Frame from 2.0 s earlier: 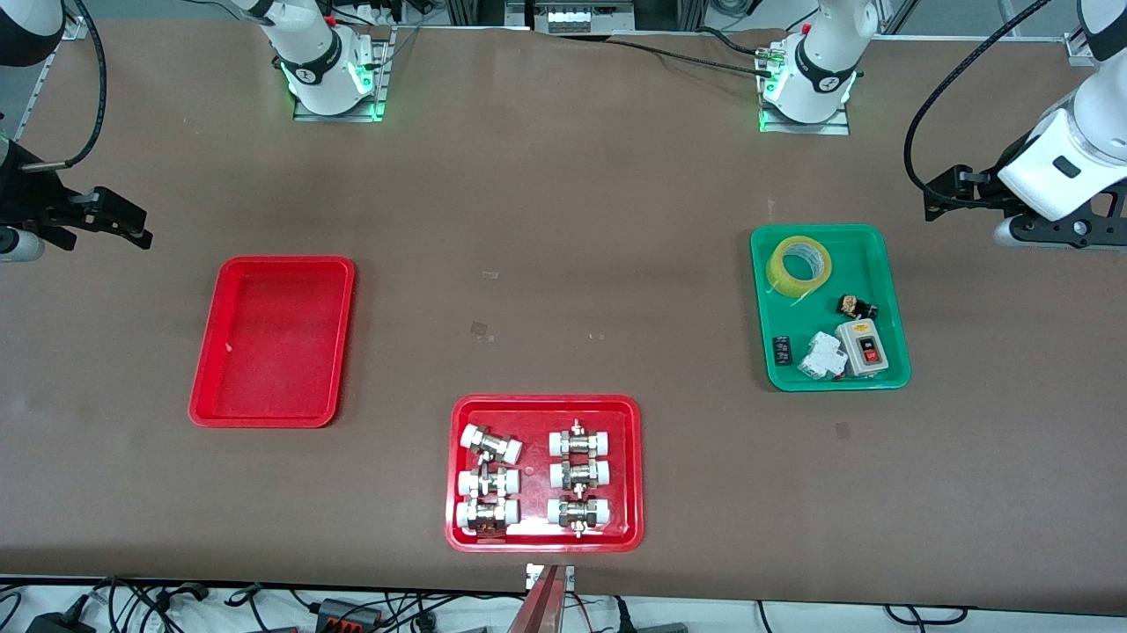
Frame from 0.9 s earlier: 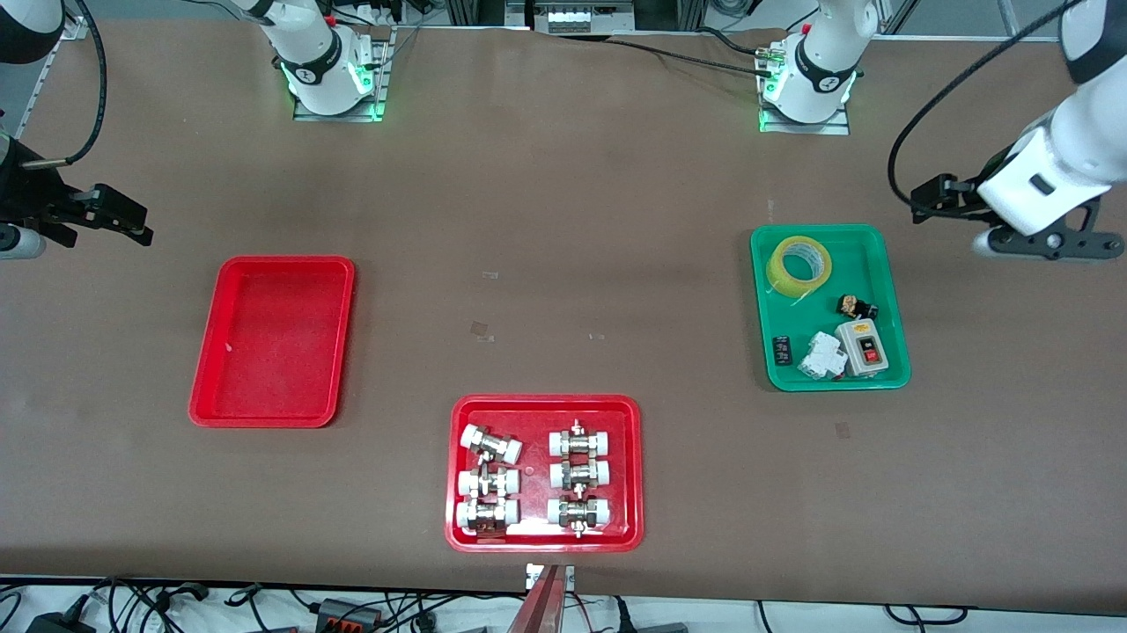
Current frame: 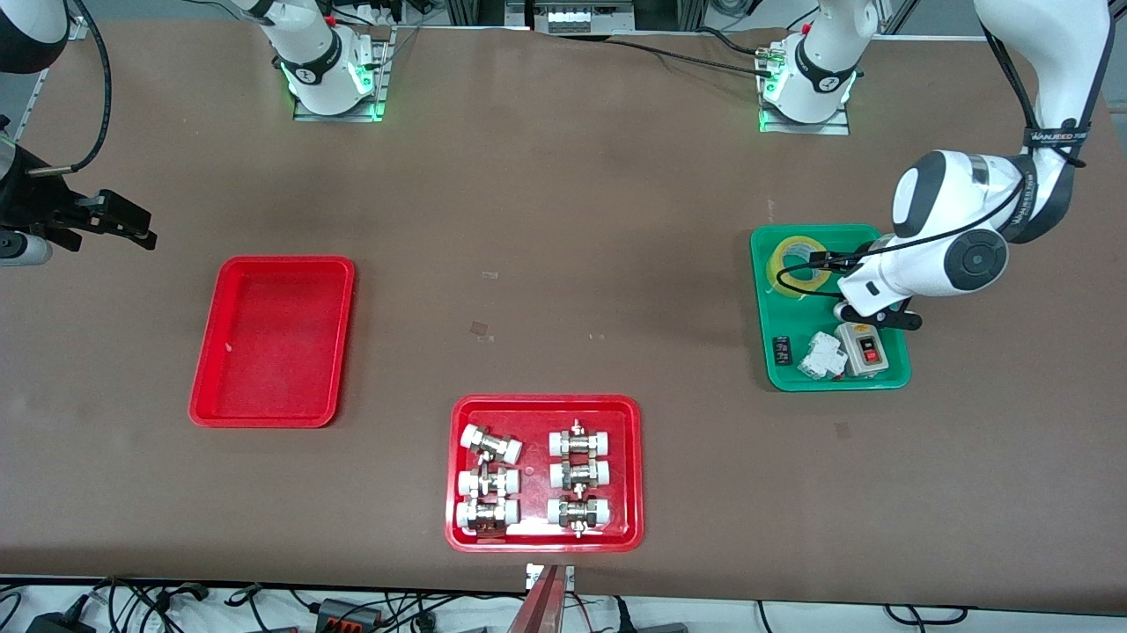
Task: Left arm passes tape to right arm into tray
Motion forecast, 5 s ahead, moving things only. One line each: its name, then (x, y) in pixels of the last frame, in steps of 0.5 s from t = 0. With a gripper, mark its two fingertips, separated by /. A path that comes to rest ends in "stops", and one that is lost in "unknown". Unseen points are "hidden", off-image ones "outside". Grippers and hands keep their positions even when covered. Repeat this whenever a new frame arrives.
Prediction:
yellow tape roll: (799, 265) (799, 265) (799, 265) (799, 265) (802, 268) (807, 268) (801, 249) (709, 258) (589, 288) (528, 317) (508, 322)
robot's left gripper: (817, 264)/(865, 270) (802, 268)/(847, 274) (801, 272)/(845, 277) (806, 270)/(848, 276) (807, 270)/(845, 278) (835, 272)/(845, 274) (826, 251)/(838, 255) (747, 254)/(757, 260) (592, 293)/(603, 297) (550, 322)/(561, 323) (527, 316)/(536, 316)
robot's right gripper: (80, 244)/(149, 244) (80, 245)/(150, 244) (81, 245)/(150, 244) (81, 244)/(150, 244) (81, 244)/(150, 243) (81, 244)/(150, 243) (81, 243)/(150, 242) (86, 243)/(155, 241) (204, 266)/(257, 250) (330, 296)/(371, 273) (396, 327)/(429, 297)

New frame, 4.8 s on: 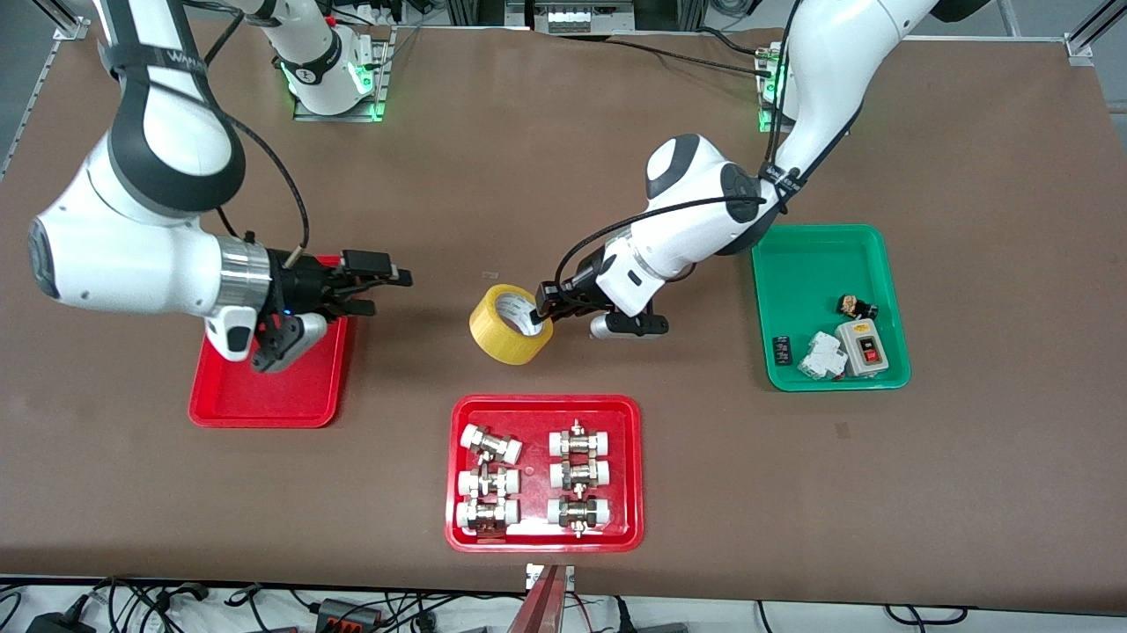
yellow tape roll: (511, 324) (506, 320) (505, 320) (505, 320) (505, 320) (505, 320) (505, 321) (505, 322) (505, 322) (500, 321) (488, 320)
robot's left gripper: (532, 320)/(542, 320) (526, 316)/(536, 315) (525, 315)/(534, 314) (525, 315)/(534, 314) (525, 315)/(534, 315) (525, 315)/(535, 315) (526, 316)/(535, 316) (526, 317)/(535, 317) (526, 317)/(535, 317) (534, 324)/(552, 323) (616, 317)/(650, 317)
robot's right gripper: (373, 308)/(408, 281) (423, 339)/(455, 305) (452, 349)/(484, 313) (471, 342)/(502, 305) (476, 339)/(507, 302) (474, 339)/(505, 302) (472, 336)/(500, 303) (477, 329)/(495, 309) (477, 329)/(495, 309) (483, 329)/(500, 308) (471, 325)/(488, 305)

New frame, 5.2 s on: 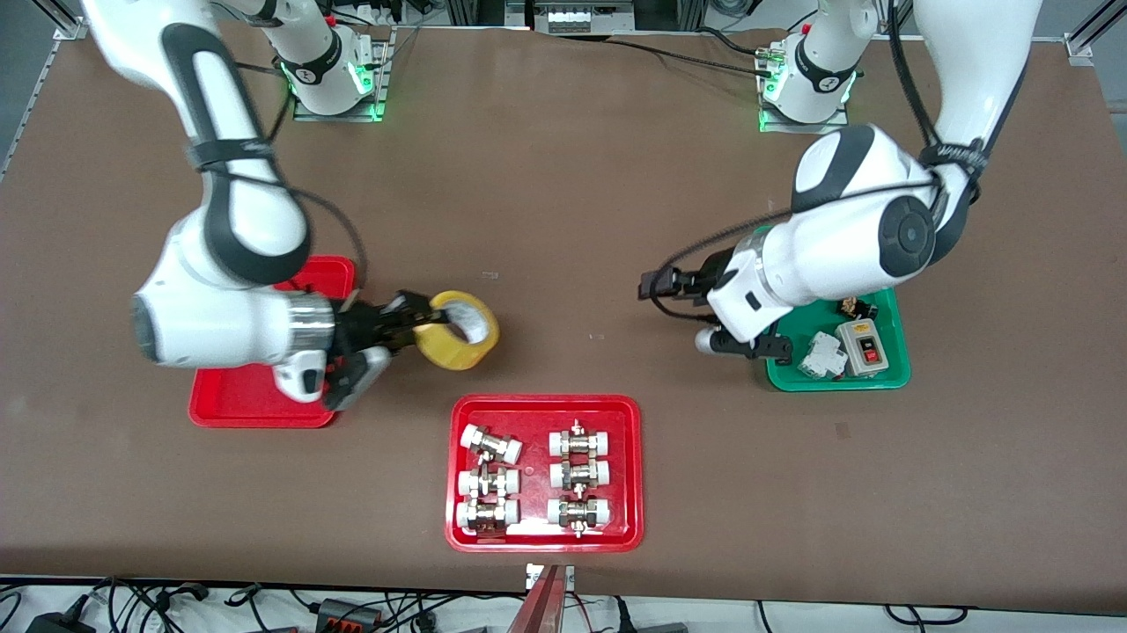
yellow tape roll: (456, 331) (305, 354) (279, 329) (283, 327) (284, 331) (275, 334) (276, 334) stops
robot's left gripper: (641, 293)/(690, 299) (754, 240)/(810, 260) (848, 219)/(909, 247) (913, 222)/(982, 235) (930, 221)/(1007, 226) (905, 216)/(981, 218) stops
robot's right gripper: (430, 336)/(448, 318) (280, 353)/(292, 347) (256, 325)/(263, 323) (261, 325)/(267, 322) (262, 328)/(269, 324) (244, 334)/(260, 327) (243, 337)/(261, 329) (247, 345)/(270, 334) (204, 348)/(240, 333) (153, 326)/(208, 317) (81, 280)/(147, 278)

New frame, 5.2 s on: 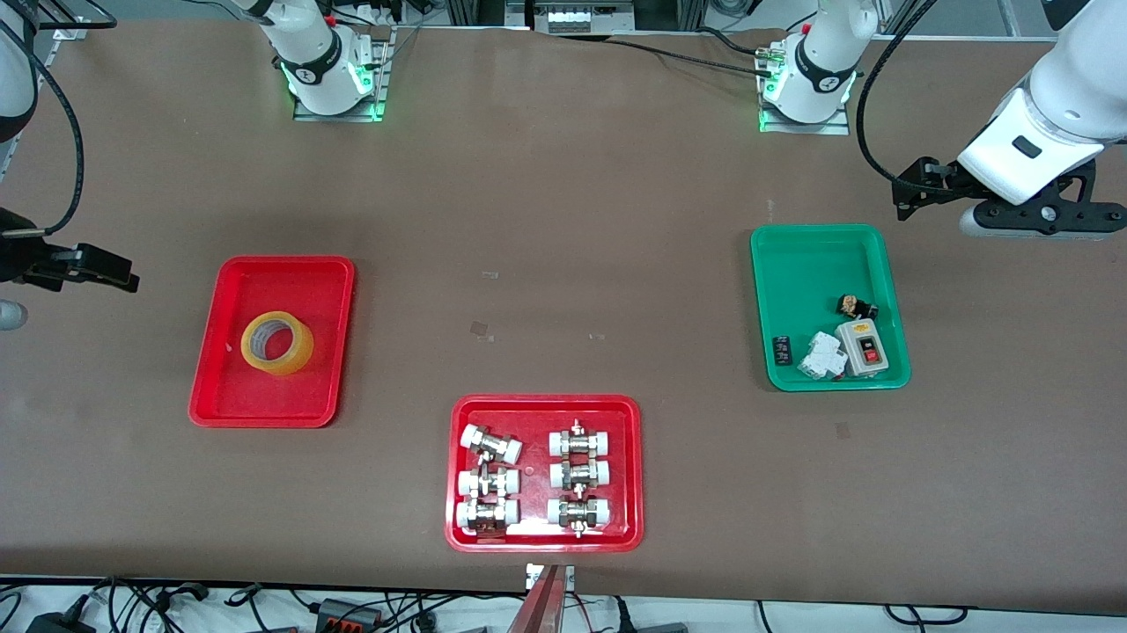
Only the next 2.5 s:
robot's right gripper: (62, 284)/(132, 286) (42, 301)/(117, 303) (53, 277)/(125, 279) (80, 247)/(147, 250) (70, 247)/(139, 249) (70, 247)/(139, 249)

